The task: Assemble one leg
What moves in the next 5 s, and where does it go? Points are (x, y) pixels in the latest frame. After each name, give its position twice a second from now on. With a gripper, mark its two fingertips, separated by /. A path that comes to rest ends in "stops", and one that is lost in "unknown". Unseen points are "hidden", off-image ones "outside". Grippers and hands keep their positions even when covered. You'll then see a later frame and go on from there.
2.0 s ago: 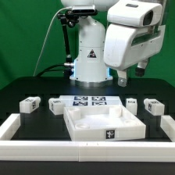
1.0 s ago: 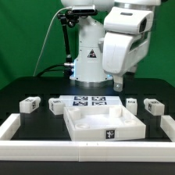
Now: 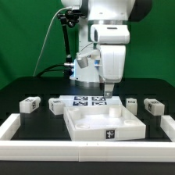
white square tabletop: (103, 122) (103, 122) (103, 122) (102, 123) (101, 123) (100, 124) (114, 126) (134, 129) (137, 131) stops
gripper: (107, 97)/(103, 90) (100, 103)/(96, 96) (97, 108)/(94, 101) (92, 118)/(89, 109) (90, 113)/(90, 112) (90, 113)/(90, 112) (104, 115)/(103, 114) (122, 118)/(121, 117) (125, 121)/(124, 120) (125, 121)/(124, 119) (126, 126)/(122, 116)

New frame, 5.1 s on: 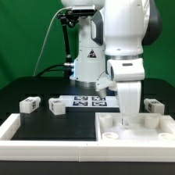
white table leg with markers: (154, 107) (154, 107) (154, 107) (154, 107) (154, 107) (154, 107) (154, 107) (154, 107) (155, 107) (156, 102) (155, 93)
gripper: (126, 126)/(122, 116) (129, 112)/(127, 104) (131, 103)/(134, 96) (130, 102)/(150, 97) (144, 100)/(166, 96) (146, 96)/(167, 92) (145, 100)/(165, 96) (146, 108)/(167, 104) (151, 108)/(162, 106) (152, 108)/(161, 106) (151, 82)/(161, 80)

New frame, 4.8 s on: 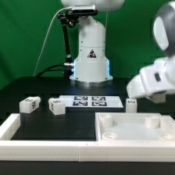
white table leg with markers: (156, 95) (154, 91) (152, 86) (152, 84) (154, 85) (160, 89) (163, 94) (172, 101) (173, 111) (173, 115) (172, 114)
gripper: (151, 94)/(161, 92) (152, 78)/(162, 76) (150, 87)/(160, 85) (148, 81)/(158, 80) (147, 82)/(158, 81) (158, 87)/(169, 86) (158, 89)/(169, 88) (166, 99)/outside (169, 107)/outside (169, 111)/outside (168, 110)/outside

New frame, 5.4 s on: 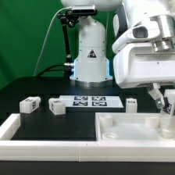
white table leg with markers: (171, 112) (170, 115) (170, 118) stops
gripper: (166, 107)/outside (165, 110)/outside (164, 114)/outside (163, 114)/(173, 113) (156, 115)/outside (158, 101)/outside (160, 110)/outside (162, 112)/outside (164, 112)/outside (168, 110)/outside (163, 110)/outside

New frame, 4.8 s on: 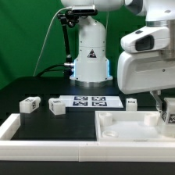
gripper: (165, 110)/outside (161, 109)/outside (165, 108)/outside (171, 106)/outside (162, 106)/outside (160, 110)/outside (160, 113)/outside (167, 111)/outside (163, 111)/outside (159, 111)/(173, 111) (162, 108)/(170, 112)

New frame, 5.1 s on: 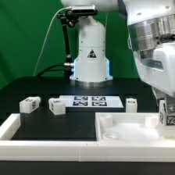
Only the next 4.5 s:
gripper: (164, 108)/(170, 112) (168, 106)/(173, 113) (159, 106)/outside (155, 109)/outside (158, 111)/outside (163, 110)/outside (160, 109)/outside (163, 108)/(173, 111) (173, 106)/outside (173, 104)/outside

